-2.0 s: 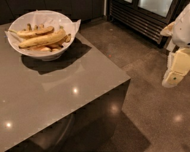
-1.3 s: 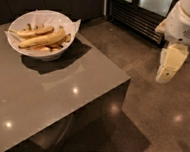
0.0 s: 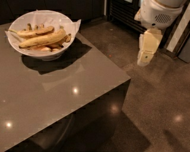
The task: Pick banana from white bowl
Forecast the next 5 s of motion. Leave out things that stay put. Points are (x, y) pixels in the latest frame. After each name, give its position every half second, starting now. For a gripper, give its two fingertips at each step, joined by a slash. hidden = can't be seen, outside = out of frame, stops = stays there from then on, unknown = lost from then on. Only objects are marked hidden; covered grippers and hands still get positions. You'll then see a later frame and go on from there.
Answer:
robot gripper: (142, 64)/(136, 18) (134, 51)/(126, 9) (131, 45)/(123, 4) (127, 42)/(120, 2) (118, 35)/(114, 0) (109, 29)/(103, 0) (104, 27)/(98, 0) (94, 28)/(88, 0) (89, 29)/(83, 0) (80, 29)/(71, 0) (70, 30)/(58, 0)

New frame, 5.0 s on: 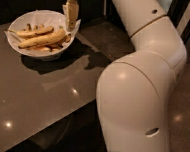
slim long-stemmed banana: (33, 33) (33, 33) (33, 33) (33, 33) (33, 33) (33, 33) (33, 33) (33, 33) (33, 32) (34, 32) (37, 31)
robot gripper: (70, 30)/(58, 0) (64, 33)/(52, 5) (61, 36)/(50, 11) (59, 38)/(49, 17) (59, 40)/(49, 22) (58, 42)/(49, 26) (58, 45)/(50, 30) (59, 45)/(51, 30) (60, 46)/(53, 31) (61, 47)/(55, 32) (60, 45)/(56, 33)

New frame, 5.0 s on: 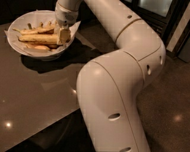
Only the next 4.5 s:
large yellow banana: (44, 38) (44, 38) (46, 37) (48, 33) (46, 31) (43, 29) (41, 30) (35, 34) (30, 39) (30, 41)
robot gripper: (60, 45)/(56, 33) (60, 45)/(57, 33) (61, 43)/(57, 31) (60, 38)/(56, 26) (58, 36)/(55, 24) (56, 35)/(53, 22) (55, 36)/(52, 23) (50, 41)/(47, 27) (46, 47)/(43, 31) (45, 49)/(42, 32)

